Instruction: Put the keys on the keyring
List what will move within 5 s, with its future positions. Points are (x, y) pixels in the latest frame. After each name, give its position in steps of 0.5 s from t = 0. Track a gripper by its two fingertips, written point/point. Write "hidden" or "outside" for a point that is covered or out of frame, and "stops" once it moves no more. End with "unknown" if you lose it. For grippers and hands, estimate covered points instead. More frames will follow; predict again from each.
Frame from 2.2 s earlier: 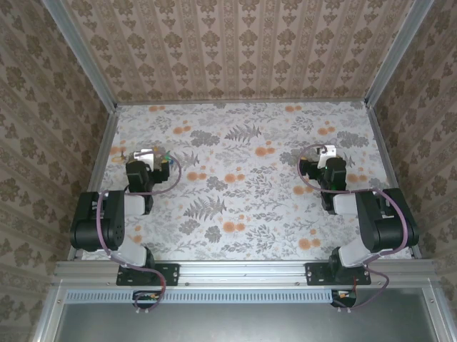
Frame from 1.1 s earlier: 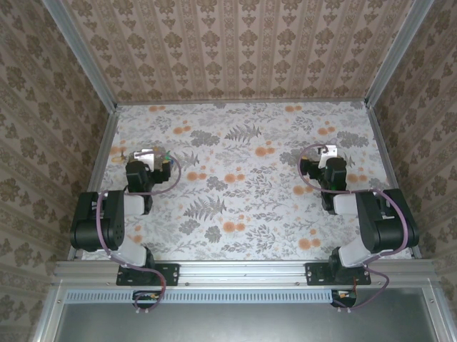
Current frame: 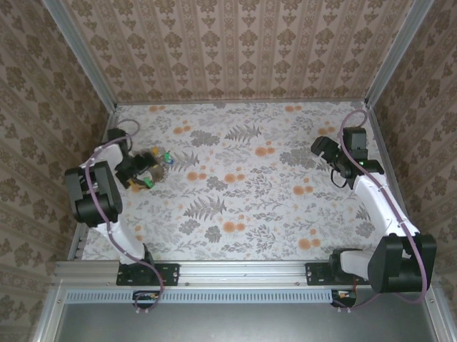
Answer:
large metal keyring with tagged keys: (146, 167) (168, 168) (197, 184) (200, 185) (200, 185) (200, 184) (199, 184) (198, 184) (196, 184) (195, 185) (192, 185)
robot's left gripper: (135, 183)/(154, 168) (172, 176)/(194, 171) (194, 180)/(218, 179) (186, 182)/(207, 177) (160, 197)/(178, 185) (168, 198)/(183, 187) (170, 194)/(184, 184) (171, 193)/(185, 184) (174, 198)/(185, 190) (180, 201)/(185, 197) (181, 201)/(185, 198)
robot's right gripper: (318, 146)/(337, 159) (319, 147)/(338, 160) (317, 148)/(337, 161) (289, 156)/(304, 160) (228, 170)/(233, 170) (225, 173)/(228, 174) (221, 175)/(224, 176) (216, 172)/(219, 174) (216, 174)/(221, 176) (216, 176)/(219, 178) (213, 175)/(216, 177)

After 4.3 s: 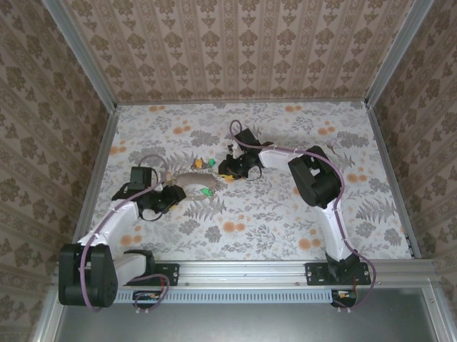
robot's left gripper: (177, 202)/(185, 197) (181, 200)/(186, 197) (183, 201)/(186, 198) (185, 202)/(187, 200) (189, 201)/(190, 201) (190, 202)/(191, 201) (191, 202)/(192, 202) (193, 201)/(193, 201) (196, 200)/(196, 200) (197, 200)/(197, 200) (186, 191)/(195, 187)
robot's right gripper: (218, 175)/(222, 177) (214, 177)/(217, 178) (213, 175)/(215, 176) (211, 174)/(212, 174) (210, 175)/(212, 177) (208, 174)/(210, 176) (210, 177)/(211, 177) (210, 177)/(210, 177) (208, 177)/(210, 178) (207, 179)/(208, 179) (212, 180)/(212, 180)

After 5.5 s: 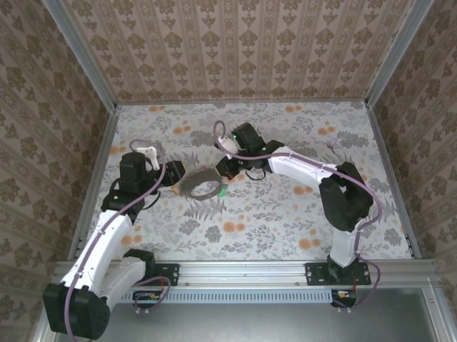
large metal keyring with tagged keys: (201, 184) (210, 192) (219, 200) (223, 201) (226, 201) (229, 203) (230, 204) (231, 203) (234, 200) stops
robot's left gripper: (173, 168)/(183, 165) (186, 157)/(193, 162) (212, 177)/(214, 186) (221, 191)/(221, 197) (223, 192)/(223, 192) (225, 194)/(225, 194) (226, 193)/(226, 194) (226, 193)/(226, 194) (227, 188)/(228, 195) (232, 185)/(233, 192) (236, 191)/(236, 191)
robot's right gripper: (217, 170)/(217, 170) (221, 178)/(221, 177) (224, 188)/(224, 188) (223, 191)/(223, 191) (225, 191)/(225, 191) (229, 195)/(229, 186) (232, 198)/(233, 188) (231, 193)/(231, 193) (236, 188)/(236, 188) (237, 189)/(237, 188) (239, 192)/(239, 184)

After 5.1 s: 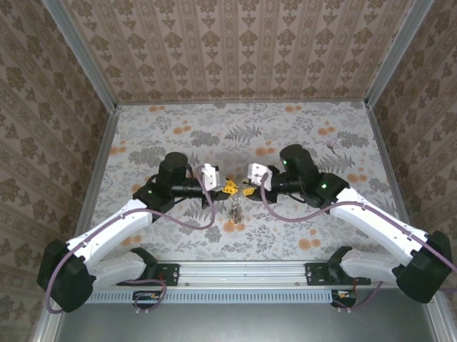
large metal keyring with tagged keys: (236, 200) (240, 200) (241, 200) (243, 201) (241, 202) (242, 201) (242, 200) (242, 199) (242, 195) (241, 189) (239, 188)
robot's left gripper: (237, 190)/(237, 190) (240, 191)/(240, 191) (239, 190)/(239, 191) (237, 186)/(237, 191) (241, 186)/(241, 191) (240, 191)/(241, 192) (241, 193)/(241, 193) (241, 188)/(241, 188) (240, 184)/(240, 184) (241, 177)/(241, 177) (238, 174)/(238, 174)
robot's right gripper: (242, 191)/(243, 182) (244, 193)/(244, 184) (242, 191)/(242, 190) (245, 186)/(245, 186) (244, 190)/(244, 190) (244, 190)/(244, 190) (248, 193)/(248, 186) (251, 189)/(252, 182) (309, 133)/(315, 135) (330, 138)/(334, 142) (329, 138)/(333, 141)

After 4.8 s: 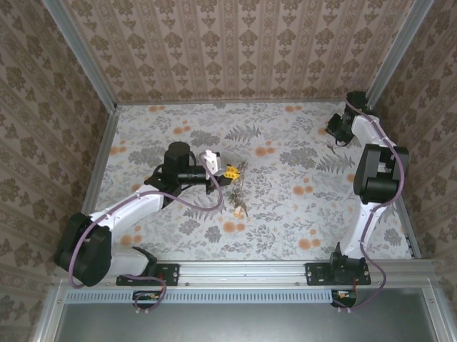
key with pink tag: (331, 146) (331, 146) (331, 146) (331, 146) (331, 146) (331, 146) (326, 147) (304, 160) (298, 162) stops
robot's left gripper: (239, 175)/(239, 175) (238, 175)/(238, 175) (239, 173)/(239, 173) (238, 173)/(238, 173) (238, 174)/(238, 174) (238, 174)/(238, 174) (237, 174)/(237, 174) (231, 177)/(231, 177) stops
robot's right gripper: (330, 132)/(334, 135) (333, 141)/(334, 144) (331, 139)/(333, 142) (328, 136)/(332, 140) (328, 141)/(332, 145) (332, 143)/(332, 143) (326, 145)/(327, 146) (299, 164)/(300, 164) stops

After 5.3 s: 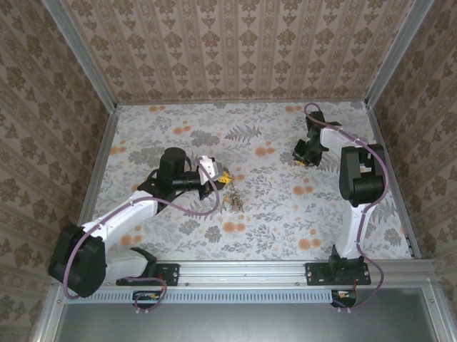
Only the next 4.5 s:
large metal keyring with tagged keys: (231, 190) (231, 190) (232, 190) (232, 190) (232, 190) (227, 188) (227, 194) (228, 202) (229, 205) (229, 206)
key with pink tag: (298, 162) (296, 160) (271, 163) (246, 165) (237, 167) (236, 176) (235, 183) (234, 191) (233, 194) (233, 195)
robot's left gripper: (230, 179)/(230, 179) (230, 179)/(230, 179) (230, 176)/(230, 176) (231, 177)/(231, 177) (231, 179)/(231, 179) (227, 176)/(227, 176) (229, 191)/(229, 191) stops
robot's right gripper: (298, 162)/(299, 163) (296, 161)/(296, 161) (273, 157)/(274, 157) (246, 160)/(246, 160) (238, 164)/(238, 164) (239, 170)/(239, 170) (240, 176)/(240, 176) (236, 186)/(236, 185) (234, 191)/(234, 191) (235, 191)/(235, 191)

